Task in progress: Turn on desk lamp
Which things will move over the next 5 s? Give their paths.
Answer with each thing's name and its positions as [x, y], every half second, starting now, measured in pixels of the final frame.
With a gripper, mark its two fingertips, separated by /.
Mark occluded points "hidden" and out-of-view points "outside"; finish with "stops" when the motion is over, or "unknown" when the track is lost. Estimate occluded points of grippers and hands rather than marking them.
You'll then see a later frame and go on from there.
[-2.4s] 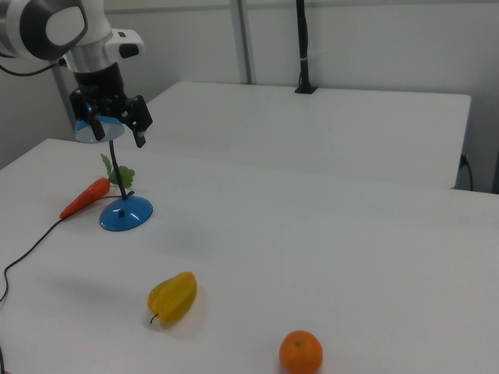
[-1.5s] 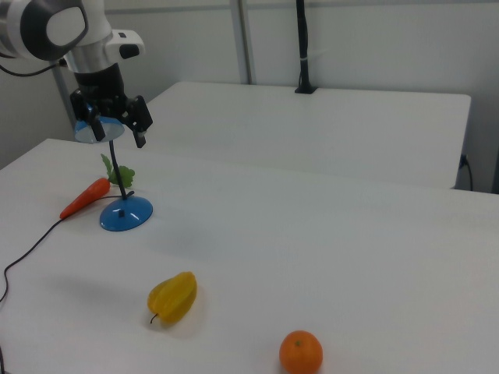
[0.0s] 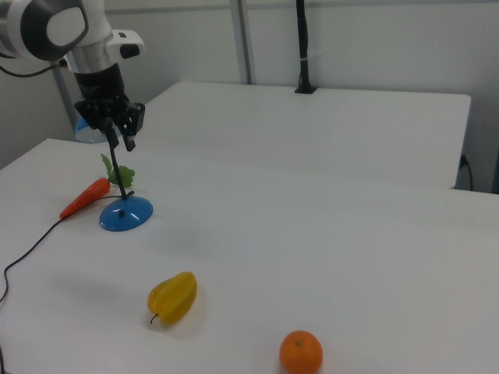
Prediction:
gripper: [133, 149]/[116, 146] [127, 151]/[125, 150] [123, 158]/[123, 158] [121, 169]/[121, 169] [128, 183]/[128, 183] [130, 189]/[130, 189] [127, 196]/[126, 196] [127, 205]/[126, 205] [125, 209]/[124, 209] stops

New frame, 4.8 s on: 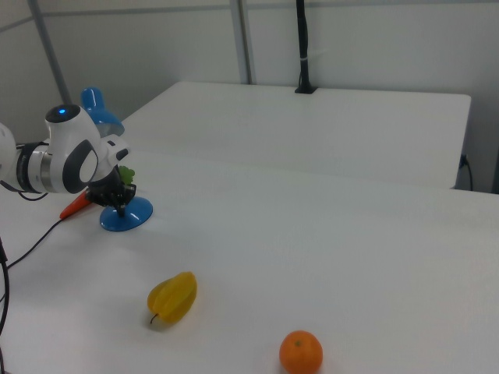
gripper: [123, 211]/[122, 211] [123, 211]/[122, 211] [123, 211]/[122, 211] [123, 211]/[123, 211] [123, 211]/[123, 211] [123, 211]/[123, 211] [124, 208]/[124, 208] [125, 203]/[125, 204] [110, 205]/[110, 205] [86, 189]/[79, 189] [92, 162]/[56, 158]

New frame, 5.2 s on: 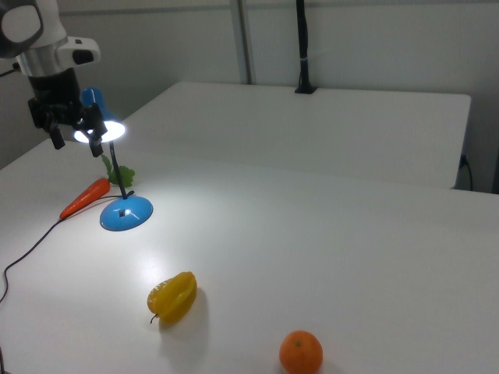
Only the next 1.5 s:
gripper: [98, 155]/[63, 148] [124, 140]/[89, 129] [138, 144]/[101, 137] [139, 145]/[101, 139]

